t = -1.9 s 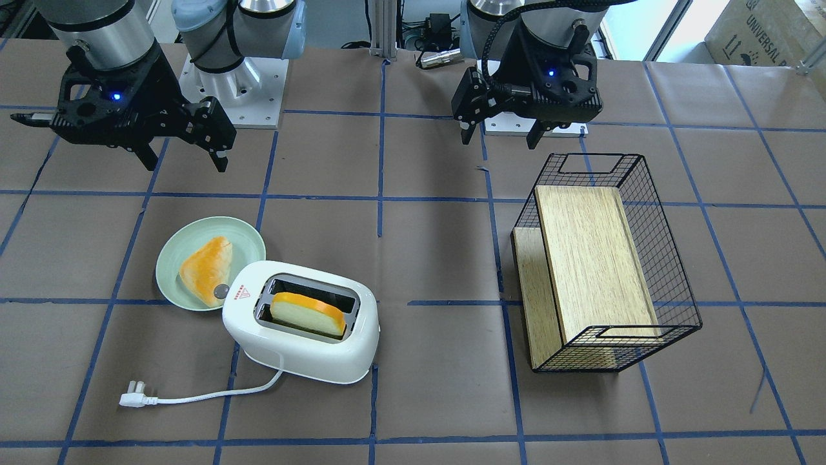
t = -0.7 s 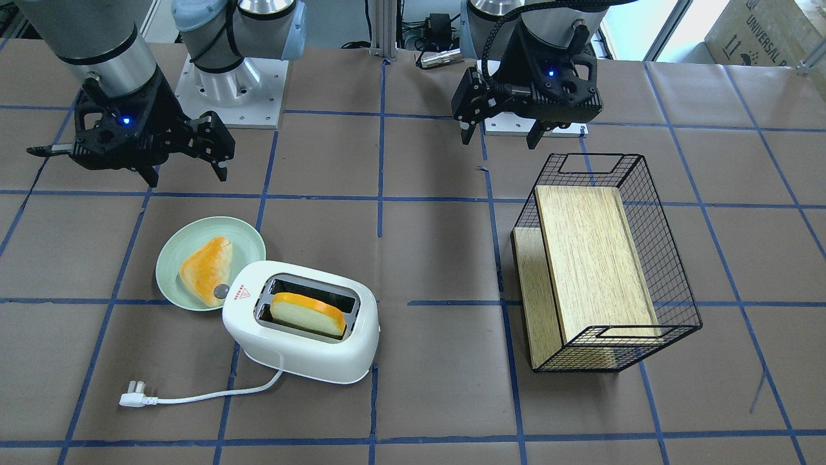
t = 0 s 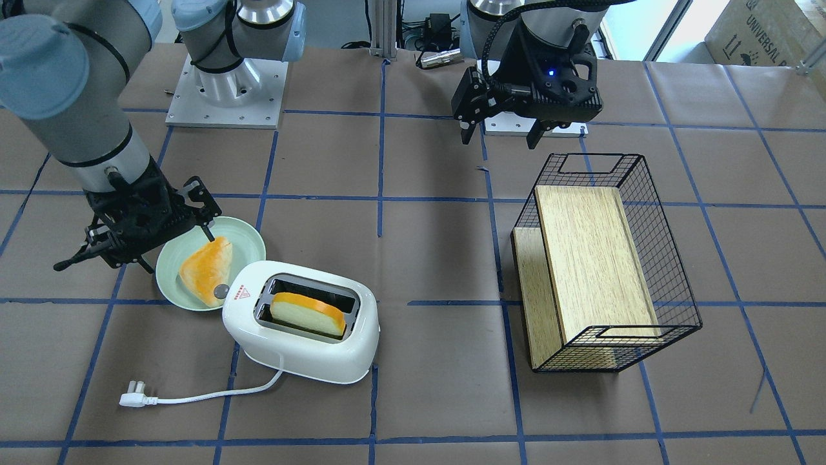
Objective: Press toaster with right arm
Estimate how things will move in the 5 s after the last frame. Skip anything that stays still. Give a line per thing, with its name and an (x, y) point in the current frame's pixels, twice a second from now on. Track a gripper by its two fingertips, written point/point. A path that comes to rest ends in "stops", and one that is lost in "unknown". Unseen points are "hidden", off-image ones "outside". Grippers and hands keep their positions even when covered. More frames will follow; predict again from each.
left gripper: (152, 271)/(212, 239) (174, 275)/(195, 265) (182, 284)/(193, 278) (189, 292)/(196, 287) (203, 292)/(210, 288) (214, 293)/(220, 289) (216, 297)/(221, 293) (218, 302)/(223, 298) (220, 306)/(225, 302) (220, 307)/(226, 303) (210, 304)/(224, 290)

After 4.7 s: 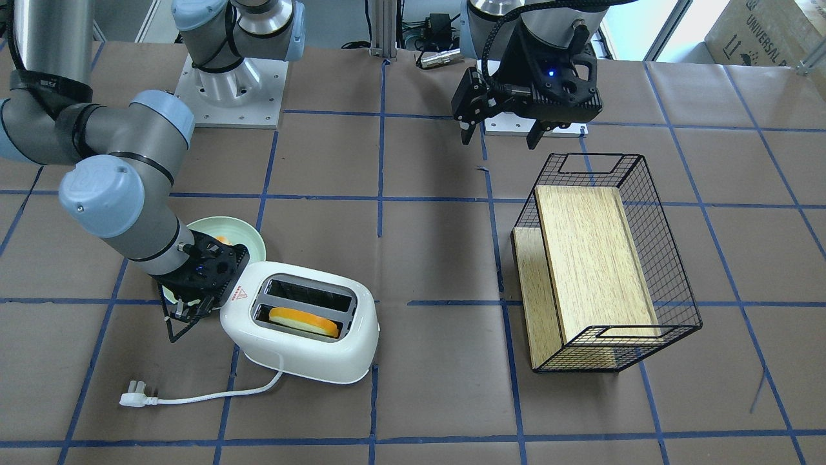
left gripper: (221, 307)/(226, 304) (203, 302)/(223, 281) (185, 297)/(220, 259) (170, 264)/(219, 229) (156, 224)/(218, 197) (147, 196)/(218, 174) (150, 192)/(221, 173) (161, 176)/(231, 165) (171, 160)/(240, 157) (175, 155)/(243, 155) (176, 155)/(244, 155)

